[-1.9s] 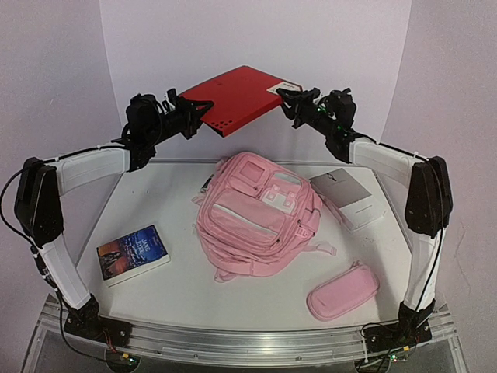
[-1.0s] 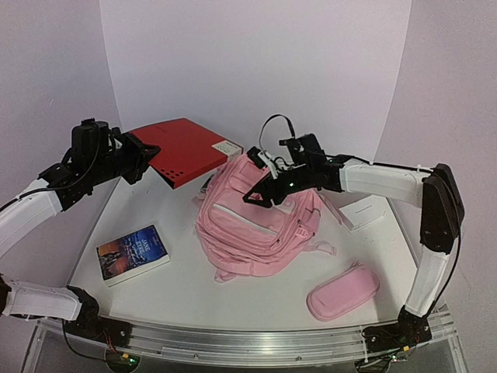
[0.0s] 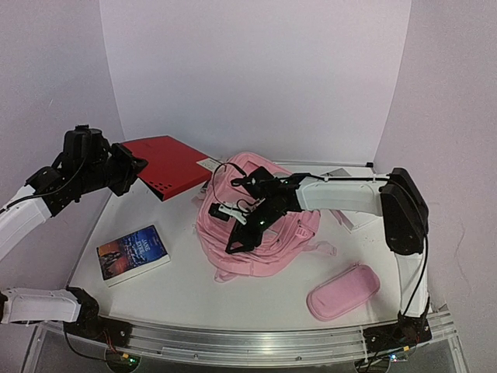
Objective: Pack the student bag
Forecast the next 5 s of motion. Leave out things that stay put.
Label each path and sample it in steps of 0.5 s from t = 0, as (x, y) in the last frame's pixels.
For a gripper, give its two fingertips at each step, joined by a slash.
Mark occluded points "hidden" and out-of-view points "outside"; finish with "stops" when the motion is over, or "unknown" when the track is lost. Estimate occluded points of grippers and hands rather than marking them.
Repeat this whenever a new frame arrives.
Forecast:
red binder: (169, 166) (166, 170) (165, 171) (176, 172) (197, 187) (210, 181) (222, 179) (231, 190) (235, 197) (235, 207) (237, 212)
pink backpack: (257, 215) (255, 216) (255, 208) (261, 196) (257, 190) (246, 188) (237, 188) (230, 196) (231, 200) (234, 205) (239, 211)
left gripper: (148, 162)/(144, 170) (145, 166)/(141, 174) (141, 167)/(138, 175) (147, 167)/(143, 175) (170, 178)/(166, 186) (191, 173)/(187, 181) (208, 170)/(204, 178) (215, 178)/(211, 186) (221, 182)/(216, 190) (211, 162)/(194, 177) (192, 172)/(173, 182)
right gripper: (226, 251)/(236, 249) (220, 240)/(226, 240) (222, 199)/(225, 201) (239, 149)/(241, 152) (237, 133)/(238, 136) (231, 123)/(233, 127) (225, 117)/(227, 120) (216, 118)/(217, 121) (214, 119)/(215, 123) (219, 131)/(220, 134) (222, 138)/(224, 141)

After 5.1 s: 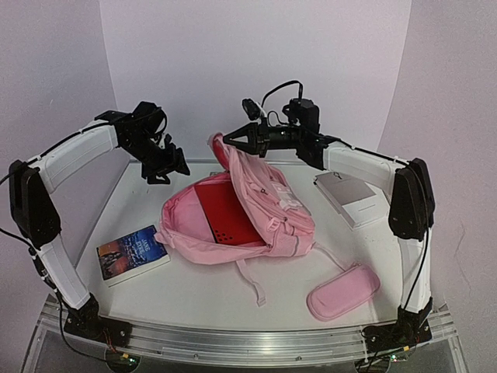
pink backpack: (240, 211) (252, 225) stops
grey and white book: (349, 197) (349, 197) (349, 197) (350, 197) (350, 197) (351, 196) (344, 182) (314, 164) (287, 188) (259, 213) (257, 214)
left gripper: (189, 174)/(170, 183) (188, 178)/(164, 189) (186, 169)/(162, 182) (184, 163)/(160, 177) (184, 163)/(160, 177) (183, 162)/(159, 176) (184, 162)/(161, 176) (186, 162)/(163, 177) (195, 165)/(174, 180) (204, 168)/(185, 184) (210, 178)/(191, 193)
right gripper: (223, 138)/(224, 141) (224, 153)/(228, 164) (283, 178)/(290, 185) (321, 199)/(331, 206) (324, 200)/(333, 213) (327, 198)/(336, 209) (329, 178)/(337, 188) (319, 146)/(325, 154) (310, 167)/(322, 171) (301, 187)/(319, 189) (300, 205)/(317, 207)

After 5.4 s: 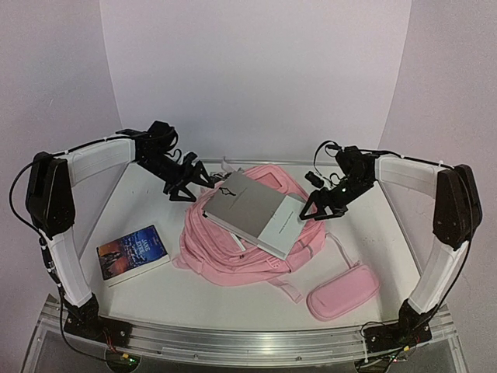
grey and white book: (257, 214) (260, 214) (264, 213) (248, 204) (245, 204) (245, 204) (246, 200) (247, 178) (249, 157) (245, 151) (227, 161)
left gripper: (214, 186)/(196, 200) (223, 189)/(205, 203) (235, 193)/(217, 206) (253, 162)/(238, 175) (211, 142)/(194, 157) (218, 167)/(202, 180) (231, 183)/(218, 194) (228, 166)/(217, 181) (224, 148)/(216, 167) (226, 145)/(221, 158) (214, 155)/(211, 162)
right gripper: (300, 218)/(315, 219) (295, 216)/(311, 217) (289, 215)/(305, 214) (260, 223)/(277, 221) (271, 206)/(286, 208) (266, 199)/(282, 207) (262, 194)/(279, 206) (263, 168)/(275, 178) (264, 142)/(270, 150) (261, 135)/(264, 142) (256, 149)/(265, 159)

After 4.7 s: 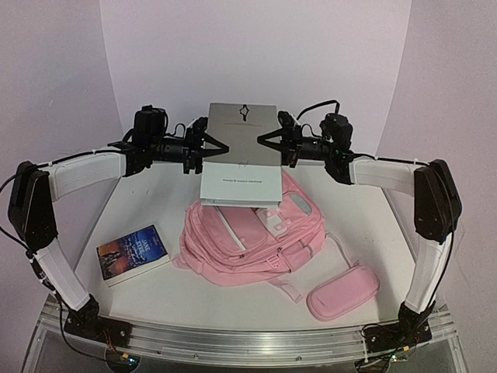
pink backpack: (252, 225) (252, 225) (252, 225) (252, 225) (252, 225) (255, 221) (259, 217) (258, 217) (255, 217) (251, 217) (248, 217)
grey and white book: (241, 155) (215, 166) (158, 179) (142, 189) (138, 195) (155, 206) (185, 211) (206, 216) (227, 214) (243, 213) (252, 213)
left gripper: (229, 149)/(226, 155) (201, 160)/(198, 167) (151, 174)/(146, 182) (134, 184)/(129, 192) (130, 190)/(126, 198) (145, 200)/(141, 208) (172, 205)/(168, 212) (194, 209)/(189, 216) (216, 207)/(211, 214) (231, 207)/(225, 215) (236, 208)/(227, 221)
right gripper: (257, 139)/(260, 146) (256, 159)/(269, 169) (212, 219)/(224, 225) (204, 243)/(215, 250) (215, 231)/(221, 236) (231, 193)/(235, 196) (240, 180)/(243, 183) (240, 179)/(242, 182) (238, 177)/(240, 181) (234, 173)/(237, 176) (230, 171)/(232, 174)

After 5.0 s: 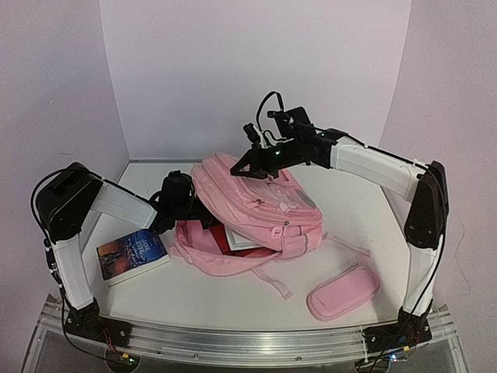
red binder: (245, 222) (245, 220) (242, 220) (242, 221) (248, 215) (258, 215) (269, 218) (281, 221) stops
pink backpack: (248, 217) (249, 213) (247, 213) (247, 213) (253, 209) (264, 208) (275, 211) (286, 214) (289, 216) stops
grey and white book: (252, 213) (262, 206) (257, 207) (254, 215) hidden hidden hidden (299, 208) hidden hidden hidden
left gripper: (236, 208)/(227, 221) (244, 200)/(234, 216) (237, 208)/(225, 223) (237, 217)/(225, 231) (250, 205)/(238, 220) (255, 200)/(243, 214) (254, 202)/(241, 215) (252, 205)/(240, 216) (256, 205)/(244, 216) (262, 204)/(252, 215) (266, 203)/(256, 215)
right gripper: (230, 171)/(232, 174) (230, 168)/(232, 172) (232, 165)/(234, 168) (232, 164)/(235, 167) (238, 160)/(240, 163) (252, 159)/(254, 162) (269, 160)/(272, 162) (286, 161)/(289, 163) (289, 163)/(292, 165) (285, 165)/(287, 168) (297, 160)/(305, 164)

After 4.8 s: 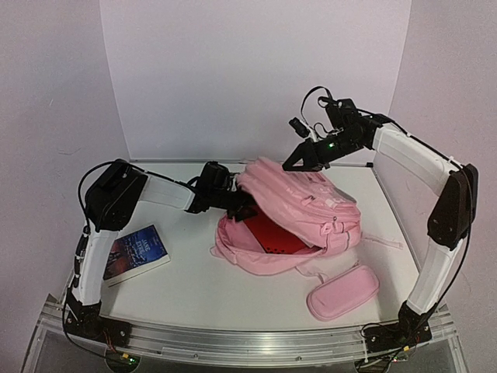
left gripper: (266, 203)/(257, 214) (265, 203)/(255, 216) (271, 198)/(261, 210) (278, 190)/(268, 203) (268, 193)/(255, 207) (266, 194)/(253, 209) (266, 196)/(252, 210) (263, 198)/(250, 213) (253, 196)/(236, 210) (239, 192)/(215, 204) (232, 190)/(205, 201)
right gripper: (283, 167)/(285, 169) (320, 151)/(336, 157) (320, 182)/(340, 186) (321, 181)/(343, 183) (318, 173)/(337, 175) (284, 148)/(304, 152) (249, 197)/(267, 200) (247, 213)/(260, 217) (256, 206)/(265, 211) (270, 190)/(275, 193) (276, 182)/(280, 185)

